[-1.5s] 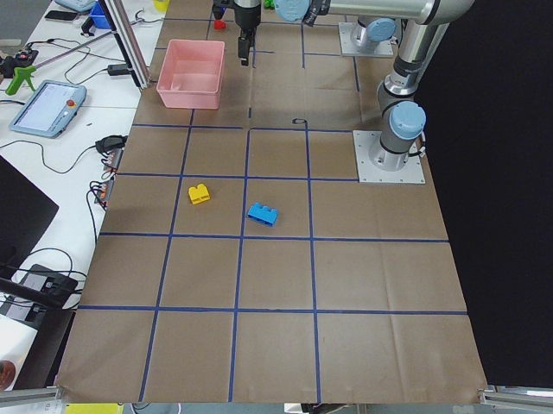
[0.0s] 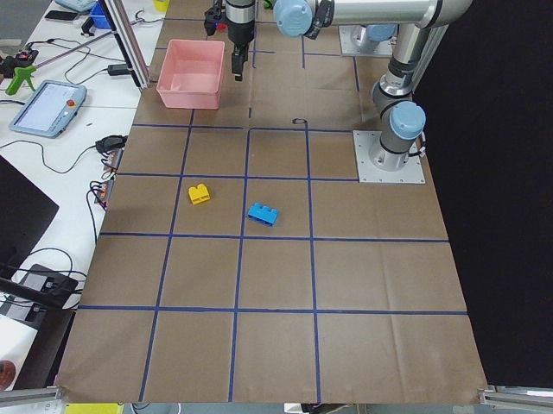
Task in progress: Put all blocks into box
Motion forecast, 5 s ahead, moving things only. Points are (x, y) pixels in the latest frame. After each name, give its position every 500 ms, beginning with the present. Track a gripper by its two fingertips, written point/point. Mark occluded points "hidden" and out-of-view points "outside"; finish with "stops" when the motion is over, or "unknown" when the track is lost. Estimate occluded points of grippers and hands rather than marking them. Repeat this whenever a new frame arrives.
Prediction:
robot's left gripper: (239, 81)/(244, 62) (234, 121)/(241, 100) (243, 161)/(251, 138) (255, 186)/(263, 163) (256, 203)/(263, 181) (248, 215)/(256, 193) (245, 217)/(255, 197) (249, 218)/(259, 198) (256, 220)/(265, 200) (256, 220)/(265, 201) (258, 219)/(264, 206)
robot's right gripper: outside outside outside outside outside outside outside (270, 1)/outside (270, 5)/outside stops

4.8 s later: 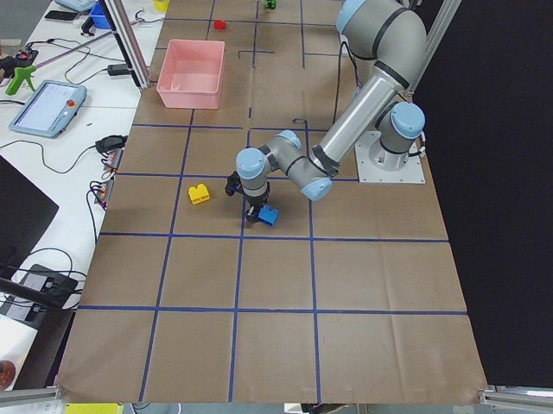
blue block: (264, 214) (254, 205) (244, 195) (234, 186) (217, 146) (202, 109) (192, 79) (191, 65) (188, 78) (185, 89) (185, 89)
green block: (270, 3) (270, 3) (270, 3) (270, 3) (270, 2) hidden hidden hidden hidden (239, 2) hidden
robot's left gripper: (257, 220)/(265, 203) (259, 221)/(265, 208) (251, 218)/(257, 204) (226, 194)/(234, 180) (206, 150)/(211, 137) (196, 117)/(198, 105) (188, 84)/(187, 72) (188, 72)/(187, 61) (187, 79)/(186, 67) (184, 70)/(181, 53) (176, 81)/(175, 61)
robot's right gripper: (271, 6)/outside (272, 7)/outside (272, 7)/outside (272, 7)/outside (272, 5)/outside (272, 1)/outside outside outside outside (238, 7)/(239, 3) (229, 30)/(232, 27)

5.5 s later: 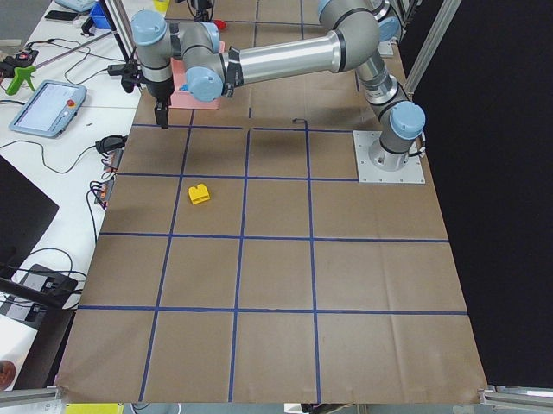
yellow block: (199, 193) (199, 193) (199, 193) (199, 193) (199, 193) (198, 194) (198, 194) (194, 184) (187, 165) (179, 146) (181, 116)
robot's left gripper: (166, 128)/(169, 106) (166, 164)/(168, 142) (183, 173)/(173, 154) (195, 183)/(182, 167) (204, 195)/(191, 179) (202, 200)/(190, 184) (205, 202)/(193, 187) (203, 200)/(195, 189) (199, 192)/(190, 181) (185, 160)/(179, 147) (183, 104)/(182, 92)
robot's right gripper: (203, 46)/(207, 43) (193, 59)/(196, 55) (191, 54)/(195, 49) (203, 25)/(205, 16) outside outside (222, 15)/(223, 6) (222, 27)/(223, 18) (221, 30)/(222, 21) stops

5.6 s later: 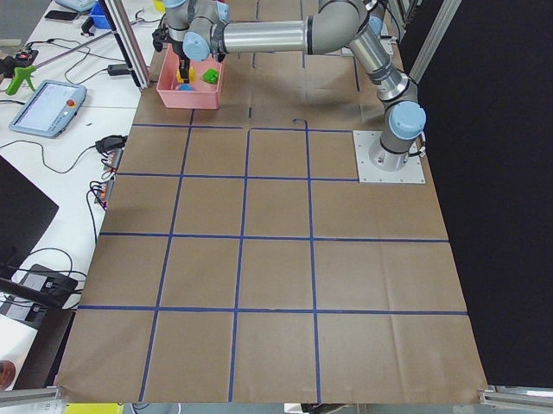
yellow block: (185, 75) (187, 82) (197, 88) hidden hidden hidden hidden hidden hidden hidden hidden
robot's left gripper: (187, 83)/(188, 73) (185, 86)/(186, 76) (185, 77)/(185, 63) (183, 78)/(182, 63) (183, 83)/(185, 67) (220, 69)/(223, 52) (244, 68)/(248, 51) stops
robot's right gripper: (220, 8)/(220, 4) outside (223, 4)/(224, 1) (222, 20)/(223, 17) (206, 44)/(209, 42) (192, 49)/(196, 47) (197, 44)/(204, 38) (224, 19)/(226, 9) outside outside outside

